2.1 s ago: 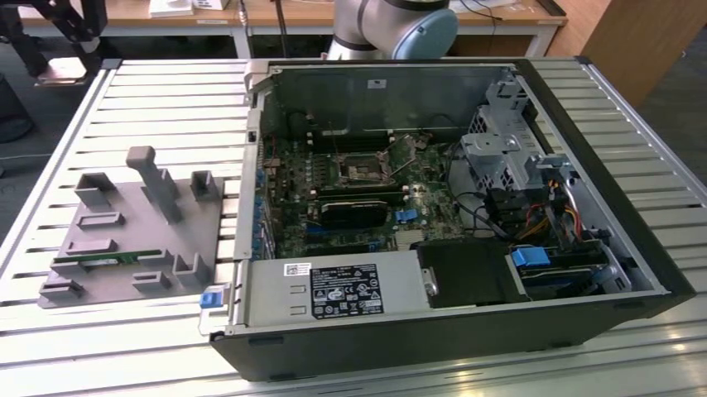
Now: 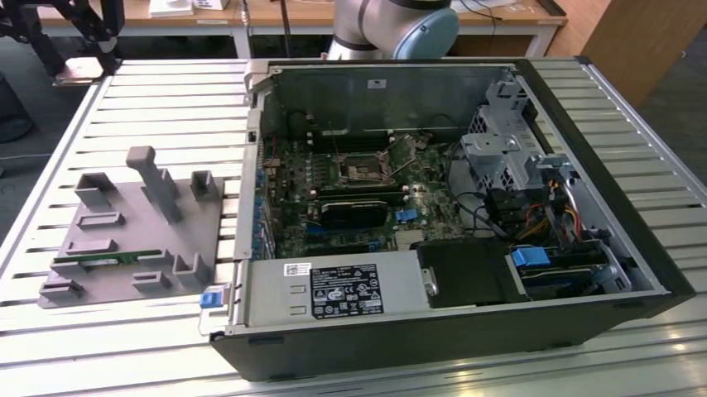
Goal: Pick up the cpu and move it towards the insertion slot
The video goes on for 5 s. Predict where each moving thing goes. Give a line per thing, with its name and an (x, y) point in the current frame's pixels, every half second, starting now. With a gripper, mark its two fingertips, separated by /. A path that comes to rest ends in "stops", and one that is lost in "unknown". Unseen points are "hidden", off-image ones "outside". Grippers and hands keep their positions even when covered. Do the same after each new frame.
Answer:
silver square CPU: (80, 71) (84, 71) (89, 71) (94, 71) (99, 71) (104, 71) (108, 71) (113, 71) (117, 71) (122, 70) (126, 69)
gripper: (107, 68)/(61, 70) (111, 68)/(65, 69) (115, 68)/(70, 69) (120, 68)/(74, 69) (124, 68)/(79, 69) (129, 68)/(84, 69) (134, 68)/(89, 69) (139, 68)/(94, 69) (143, 68)/(98, 69) (147, 68)/(102, 69) (151, 68)/(107, 69)

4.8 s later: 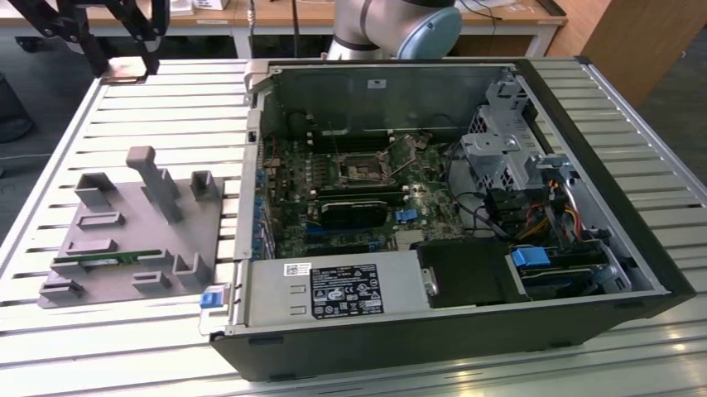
silver square CPU: (125, 69) (128, 69) (132, 69) (136, 69) (140, 69) (144, 69) (148, 69) (151, 69) (154, 69) (158, 69) (162, 69)
gripper: (149, 68)/(105, 69) (153, 68)/(109, 69) (157, 68)/(113, 69) (161, 68)/(117, 69) (165, 67)/(121, 69) (168, 67)/(125, 68) (172, 67)/(128, 68) (175, 67)/(131, 68) (178, 67)/(134, 68) (182, 67)/(138, 68) (186, 67)/(142, 68)

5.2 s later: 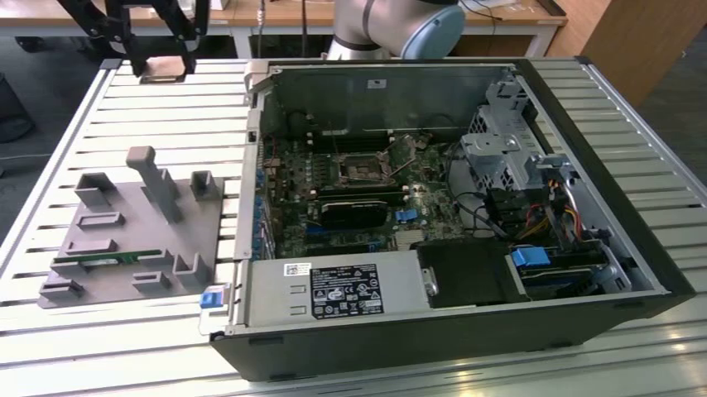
silver square CPU: (164, 69) (168, 69) (174, 69) (180, 69) (184, 69) (189, 68) (195, 68) (201, 68) (206, 68) (212, 68) (217, 68)
gripper: (188, 67)/(144, 68) (192, 67)/(149, 68) (198, 67)/(155, 68) (204, 67)/(161, 68) (208, 67)/(165, 68) (213, 67)/(170, 68) (217, 67)/(175, 68) (224, 67)/(181, 68) (230, 66)/(188, 67) (236, 66)/(194, 67) (241, 66)/(200, 67)

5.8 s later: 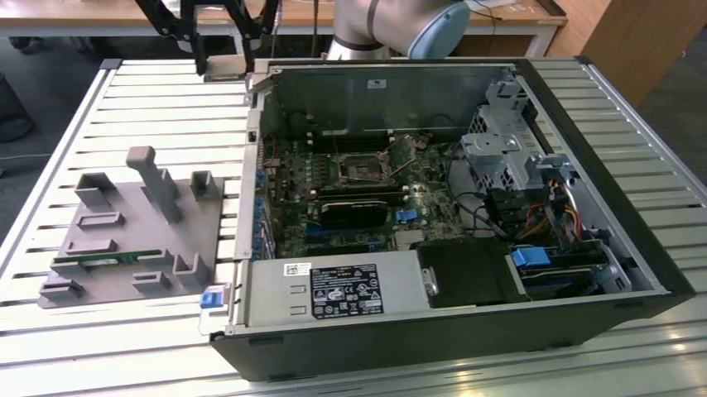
silver square CPU: (225, 67) (230, 66) (234, 66) (239, 66) (243, 65) (248, 64) (253, 64) (258, 64) (263, 63) (268, 63) (271, 63)
gripper: (248, 66)/(207, 67) (253, 65)/(211, 66) (257, 64)/(216, 65) (261, 64)/(220, 65) (266, 63)/(225, 64) (270, 63)/(230, 64) (275, 63)/(235, 64) (279, 62)/(239, 63) (284, 62)/(244, 63) (288, 61)/(248, 62) (292, 61)/(253, 62)

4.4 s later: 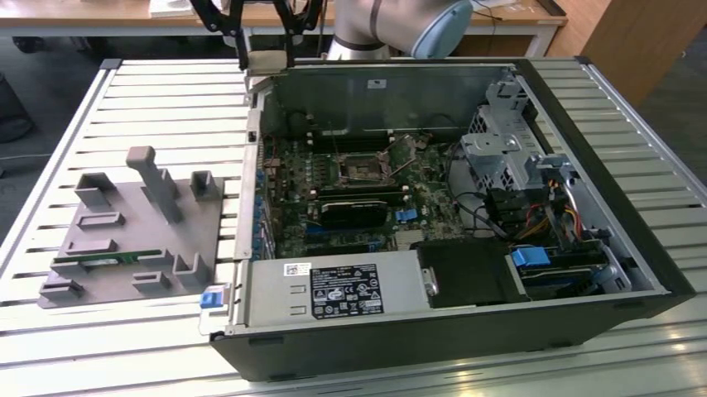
silver square CPU: (267, 63) (271, 63) (274, 62) (277, 62) (280, 62) (283, 62) (286, 62) (289, 61) (292, 61) (296, 61) (300, 61)
gripper: (287, 61)/(247, 62) (291, 61)/(252, 62) (295, 61)/(256, 62) (298, 61)/(259, 62) (301, 61)/(261, 62) (303, 61)/(264, 62) (306, 61)/(267, 62) (309, 61)/(270, 62) (312, 61)/(273, 61) (317, 60)/(278, 61) (320, 60)/(282, 61)

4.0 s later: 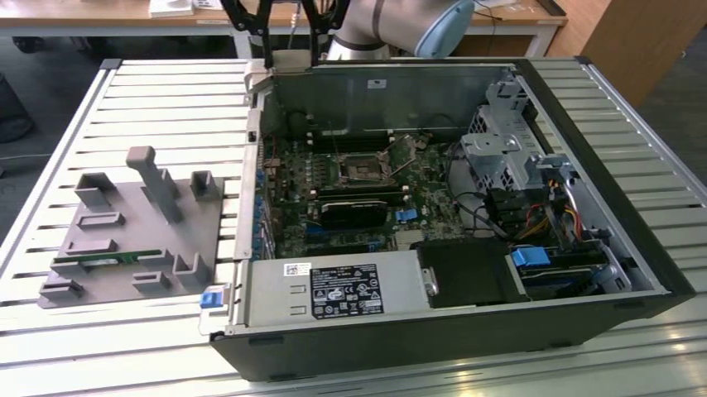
silver square CPU: (292, 61) (296, 61) (300, 61) (305, 61) (309, 60) (312, 60) (315, 60) (320, 59) (325, 58) (334, 55) (342, 53)
gripper: (312, 61)/(273, 61) (317, 60)/(278, 61) (320, 60)/(282, 61) (324, 60)/(285, 61) (328, 60)/(289, 60) (332, 59)/(293, 60) (335, 59)/(297, 60) (339, 58)/(301, 59) (344, 57)/(306, 58) (353, 54)/(316, 55) (360, 52)/(324, 52)

